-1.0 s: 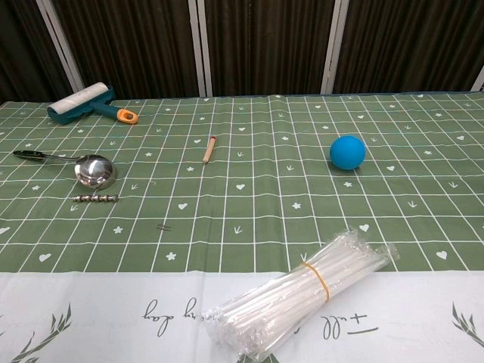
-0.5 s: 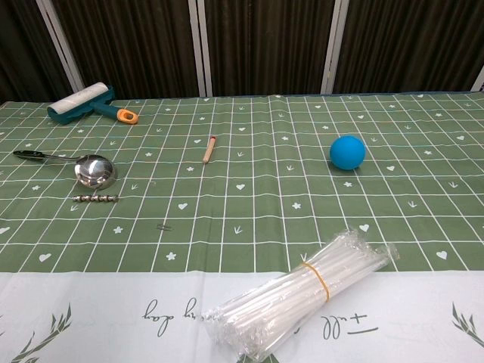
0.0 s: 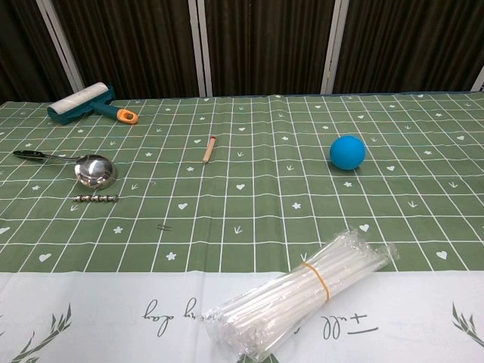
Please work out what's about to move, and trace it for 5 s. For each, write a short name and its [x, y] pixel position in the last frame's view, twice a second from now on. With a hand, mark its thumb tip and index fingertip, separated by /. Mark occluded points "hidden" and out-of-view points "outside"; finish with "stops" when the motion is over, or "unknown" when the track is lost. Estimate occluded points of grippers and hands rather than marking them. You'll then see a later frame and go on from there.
steel ladle with black handle: [78, 167] [78, 167] [78, 167] [81, 166] [88, 163] [91, 161] [93, 160] [93, 160] [93, 160] hidden hidden
beaded metal magnet stick: [95, 198] [95, 198] [95, 198] [97, 198] [99, 198] [100, 196] [97, 190] [104, 168] [125, 164] [137, 182] [146, 195]
left robot hand: outside outside [38, 192]/[40, 182] [69, 199]/[71, 189] [84, 201]/[87, 191] [89, 199]/[93, 191] [85, 194]/[89, 186] [91, 167]/[96, 160] [113, 156]/[119, 151] [128, 173]/[135, 169] [139, 186]/[146, 182]

